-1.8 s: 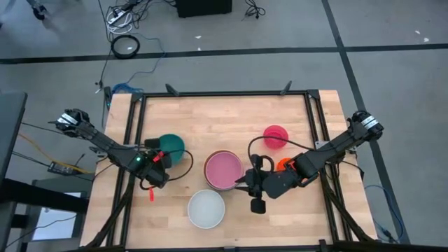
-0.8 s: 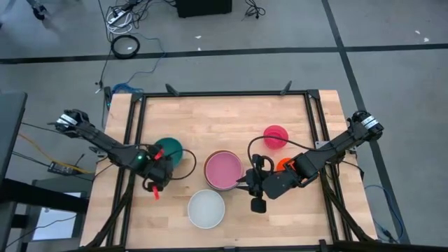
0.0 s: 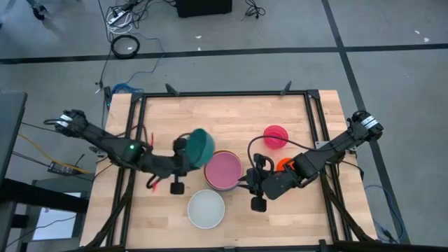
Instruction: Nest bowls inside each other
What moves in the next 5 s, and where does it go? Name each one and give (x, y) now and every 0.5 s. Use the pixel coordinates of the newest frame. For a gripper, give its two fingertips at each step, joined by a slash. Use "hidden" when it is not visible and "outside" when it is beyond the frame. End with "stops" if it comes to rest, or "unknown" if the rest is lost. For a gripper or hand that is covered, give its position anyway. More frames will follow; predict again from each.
teal bowl: (198, 148) (214, 167) (223, 171) stops
light gray bowl: (206, 209) (206, 209) (206, 209) (206, 209) (206, 209) (206, 209) (206, 209) (206, 209) (206, 209) (208, 202) (212, 191)
robot's left gripper: (200, 167)/(200, 167) (214, 185)/(214, 185) (215, 179)/(214, 185) (216, 184)/(215, 191) (215, 188)/(214, 194) (185, 197)/(184, 204) (189, 196)/(190, 202) (192, 195)/(193, 201) (192, 196)/(194, 202) (195, 198)/(195, 198) (201, 187)/(201, 187)
robot's right gripper: (238, 186)/(239, 182) (244, 186)/(245, 182) (245, 187)/(246, 183) (245, 187)/(246, 183) (246, 187)/(246, 183) (251, 185)/(252, 181) (268, 177)/(270, 174) (274, 173)/(275, 170) stops

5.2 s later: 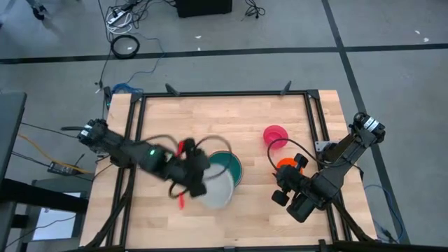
light gray bowl: (214, 186) (221, 169) stops
orange bowl: (288, 170) (288, 170) (288, 170) (288, 170) (288, 170) (288, 170) (288, 170) (285, 169) (273, 166) (254, 161) (232, 156)
robot's left gripper: (208, 165)/(208, 165) (216, 151)/(217, 152) (216, 155)/(217, 159) (216, 150)/(218, 160) (190, 141)/(193, 151) (172, 142)/(177, 153) (172, 147)/(177, 156) (172, 148)/(177, 157) (172, 147)/(177, 156) (168, 150)/(174, 158) (169, 147)/(175, 155)
robot's right gripper: (274, 173)/(276, 170) (274, 173)/(276, 170) (275, 173)/(277, 170) (276, 172)/(278, 169) (295, 173)/(297, 171) (286, 173)/(288, 171) (277, 173)/(279, 171) (277, 176)/(279, 174) (274, 175)/(274, 175) (243, 169)/(243, 169) (227, 171)/(227, 171)

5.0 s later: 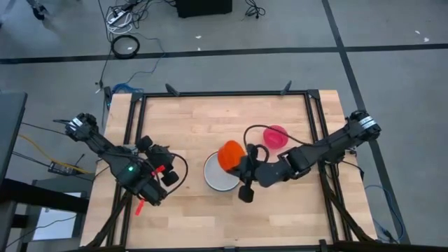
orange bowl: (232, 156) (227, 167) (224, 172) stops
translucent pink-red bowl: (276, 137) (276, 137) (276, 137) (276, 137) (276, 137) (276, 137) (275, 138) (270, 138) (250, 144) (230, 159) (224, 168)
robot's right gripper: (227, 171)/(227, 171) (224, 178)/(224, 178) (226, 185)/(227, 179) (260, 157)/(263, 153) (264, 149)/(266, 145) (267, 146)/(269, 143) (269, 147)/(271, 144) (267, 148)/(267, 148) (240, 156)/(240, 156) (224, 175)/(224, 175) (222, 180)/(222, 180)

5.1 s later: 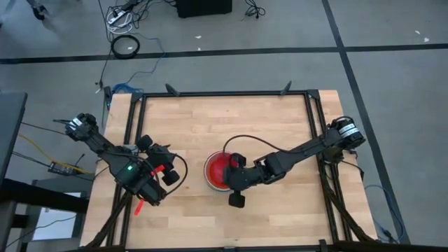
robot's left gripper: (170, 145)/(176, 153) (170, 145)/(176, 153) (170, 145)/(176, 153) (169, 148)/(174, 157) (210, 152)/(213, 164) (210, 90)/(213, 102) (180, 84)/(184, 95) (161, 89)/(165, 99) (156, 95)/(159, 104) (159, 99)/(162, 108) (170, 115)/(171, 124)
robot's right gripper: (223, 183)/(223, 183) (230, 188)/(230, 182) (239, 190)/(240, 184) (246, 195)/(246, 188) (229, 203)/(225, 196) (233, 134)/(228, 127) (256, 121)/(251, 114) (272, 117)/(268, 110) (285, 119)/(281, 112) (281, 135)/(279, 129) (273, 139)/(271, 133)

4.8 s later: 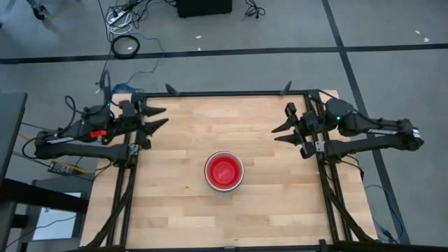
robot's left gripper: (167, 108)/(169, 118) (169, 122)/(170, 131) (170, 123)/(171, 132) (171, 124)/(172, 133) (171, 125)/(173, 134) (172, 127)/(174, 136) (177, 138)/(177, 147) (179, 141)/(180, 149) stops
robot's right gripper: (274, 139)/(272, 133) (266, 144)/(264, 138) (265, 143)/(263, 138) (273, 146)/(271, 140) (279, 146)/(278, 140) (276, 148)/(275, 143) (275, 146)/(274, 141) (275, 146)/(274, 141) (274, 146)/(274, 141) (277, 146)/(276, 141) (283, 146)/(282, 141)

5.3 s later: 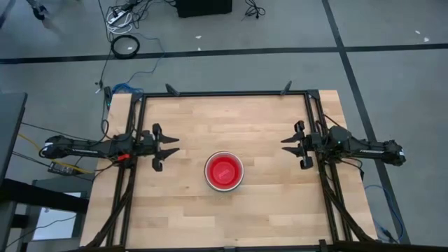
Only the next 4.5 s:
robot's left gripper: (179, 141)/(179, 149) (179, 141)/(179, 149) (172, 134)/(172, 143) (172, 137)/(172, 145) (174, 138)/(174, 147) stops

